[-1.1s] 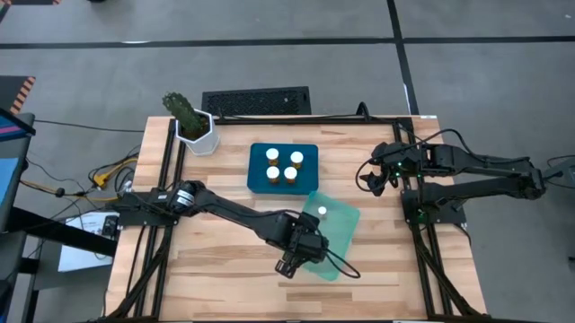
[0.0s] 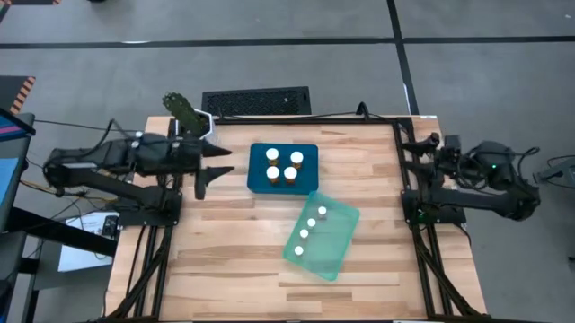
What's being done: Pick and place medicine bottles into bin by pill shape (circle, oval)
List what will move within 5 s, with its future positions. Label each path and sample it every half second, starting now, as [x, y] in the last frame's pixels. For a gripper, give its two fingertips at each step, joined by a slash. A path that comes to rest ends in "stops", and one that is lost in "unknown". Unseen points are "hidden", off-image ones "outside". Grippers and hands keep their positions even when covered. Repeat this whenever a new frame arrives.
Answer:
robot's left gripper: [234, 151]/[236, 166] [220, 171]/[221, 180] [219, 179]/[219, 187] [223, 185]/[224, 193] [223, 180]/[224, 187] [224, 182]/[225, 194] stops
robot's right gripper: [400, 162]/[400, 146] [374, 174]/[374, 162] [364, 186]/[363, 174] [360, 188]/[360, 177] [360, 189]/[360, 177] [361, 197]/[359, 180] stops

